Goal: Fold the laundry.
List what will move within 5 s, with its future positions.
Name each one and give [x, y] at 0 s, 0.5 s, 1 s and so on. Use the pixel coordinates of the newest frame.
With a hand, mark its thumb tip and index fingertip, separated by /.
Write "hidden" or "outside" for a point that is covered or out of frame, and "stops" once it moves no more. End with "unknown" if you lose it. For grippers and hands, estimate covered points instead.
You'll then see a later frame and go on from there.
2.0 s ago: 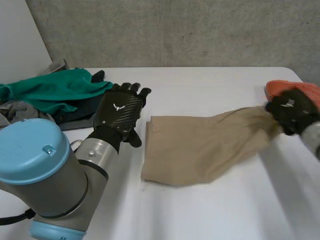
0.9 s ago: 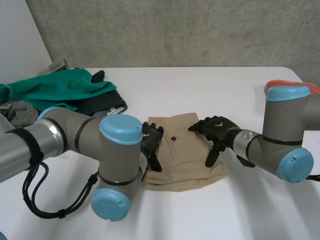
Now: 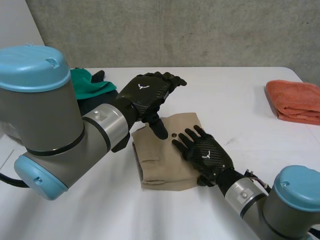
tan shorts: [173, 153] [169, 151] [162, 145] [218, 118] [273, 90] [306, 87] [305, 91] stops
green towel: [54, 90] [54, 90] [54, 90] [54, 90] [54, 90] [54, 90] [54, 90] [54, 90] [63, 84] [77, 87] [109, 124]
left robot hand: [163, 137]/[185, 83] [163, 139]/[185, 86] [159, 135]/[179, 83] [164, 135]/[186, 81] [169, 136]/[193, 80] [173, 139]/[198, 82] [171, 128]/[195, 68] [109, 55]/[110, 1] [91, 54]/[93, 20] [100, 56]/[103, 38] [206, 73]/[214, 51]
right robot hand: [198, 182]/[174, 142] [195, 167]/[171, 131] [189, 152]/[169, 125] outside outside outside outside outside outside [266, 137]/[248, 91] [273, 135]/[256, 89]

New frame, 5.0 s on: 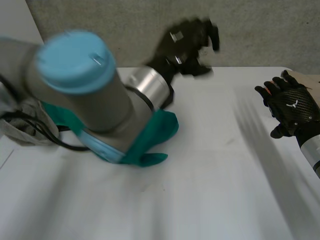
green towel: [109, 124] [109, 122] [123, 116] [166, 138] [178, 146] [175, 145] [189, 142] [191, 148] [188, 156] [193, 155] [199, 149]
left robot hand: [209, 71]/[217, 49] [134, 129]/[147, 103] [152, 118]/[164, 96] [221, 125]/[238, 79] [141, 136]/[160, 94] [110, 137]/[121, 117] [115, 117]/[121, 102] [127, 134]/[135, 110] [140, 156]/[150, 126] [138, 140]/[145, 121] [125, 136]/[134, 115]
right robot hand: [274, 135]/[257, 88] [266, 147]/[248, 101] [266, 149]/[248, 104] [281, 144]/[268, 97] [258, 172]/[235, 125] [246, 165]/[231, 139] [274, 109]/[259, 89] [270, 117]/[255, 98] [255, 145]/[242, 126] [267, 143]/[249, 124] [286, 133]/[262, 112]

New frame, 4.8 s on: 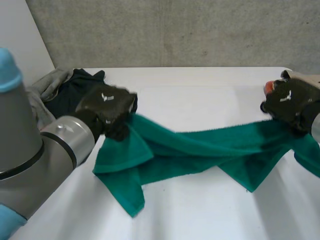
green towel: [200, 152] [197, 141] [195, 130] [194, 127] [194, 126] [194, 124] [194, 121] [205, 116] [204, 85] [190, 118] [183, 129]
left robot hand: [125, 135]/[134, 113] [124, 139]/[134, 118] [123, 143]/[134, 123] [122, 145]/[134, 124] [121, 145]/[133, 123] [121, 146]/[132, 124] [120, 146]/[132, 124] [106, 123]/[118, 101] [120, 53]/[130, 37] [119, 129]/[131, 111] [112, 158]/[124, 138]
right robot hand: [290, 130]/[263, 109] [280, 138]/[259, 118] [270, 145]/[255, 127] [278, 155]/[264, 131] [286, 168]/[268, 139] [282, 161]/[266, 137] [278, 141]/[265, 125] [319, 106]/[319, 81] [303, 56]/[293, 37] [278, 125]/[265, 104] [269, 152]/[257, 131]

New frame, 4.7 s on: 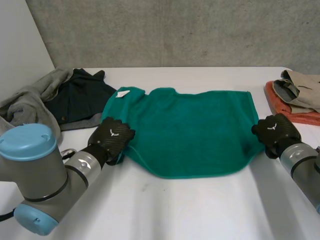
green towel: [184, 131] [183, 128] [182, 126] [188, 141] [195, 155] [199, 142] [200, 145] [208, 145] [227, 145] [214, 149] [200, 153]
left robot hand: [118, 160]/[131, 140] [108, 157]/[120, 137] [98, 154]/[108, 135] [94, 157]/[106, 136] [98, 153]/[111, 132] [120, 118]/[129, 99] [122, 122]/[136, 79] [121, 143]/[134, 94] [114, 138]/[127, 86] [123, 140]/[138, 87] [131, 143]/[149, 89]
right robot hand: [267, 152]/[254, 131] [271, 152]/[259, 131] [274, 152]/[263, 131] [294, 149]/[279, 130] [308, 141]/[291, 125] [291, 124]/[281, 104] [301, 137]/[287, 100] [319, 156]/[309, 135] [241, 121]/[219, 96] [248, 133]/[229, 110] [255, 145]/[238, 125]

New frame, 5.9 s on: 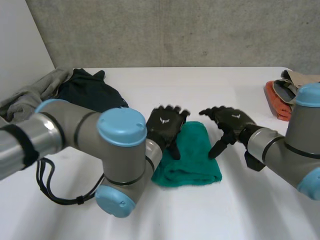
green towel: [183, 155] [180, 155] [178, 154] [187, 135] [230, 91] [308, 66] [305, 79] stops
left robot hand: [177, 157]/[187, 113] [172, 154]/[187, 107] [167, 150]/[186, 101] [164, 144]/[185, 93] [165, 138]/[187, 84] [175, 141]/[201, 85] [186, 147]/[217, 88] [198, 121]/[235, 39] [61, 96]/[71, 67] [80, 87]/[89, 65] [99, 78]/[106, 62]
right robot hand: [211, 156]/[201, 113] [204, 164]/[191, 124] [198, 173]/[180, 135] [203, 149]/[186, 118] [222, 93]/[210, 70] outside outside outside [238, 151]/[216, 104] [239, 158]/[216, 112] [239, 165]/[217, 120]

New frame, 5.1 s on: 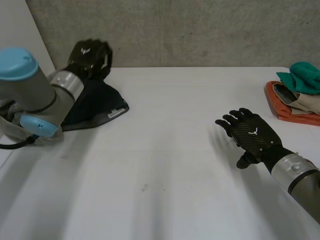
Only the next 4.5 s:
dark navy shorts: [85, 101] [86, 101] [116, 96] [192, 107] [234, 145] [228, 156] [231, 152] [227, 149] [216, 152] [214, 153]
grey towel: [33, 108] [33, 108] [42, 117] [56, 131] [58, 130] stops
left robot hand: [102, 76]/[110, 61] [93, 103]/[98, 85] [117, 77]/[124, 60] [178, 63]/[189, 35] [184, 137]/[201, 96] [166, 149]/[179, 119] [159, 137]/[172, 115] [155, 129]/[167, 106] [156, 124]/[166, 102] [157, 125]/[166, 102]
right robot hand: [239, 166]/[217, 121] [239, 167]/[217, 123] [244, 163]/[223, 118] [258, 151]/[240, 107] [276, 138]/[256, 93] [272, 153]/[246, 114] [265, 132]/[246, 111] [256, 141]/[243, 114] [241, 192]/[229, 141] [226, 212]/[215, 177]

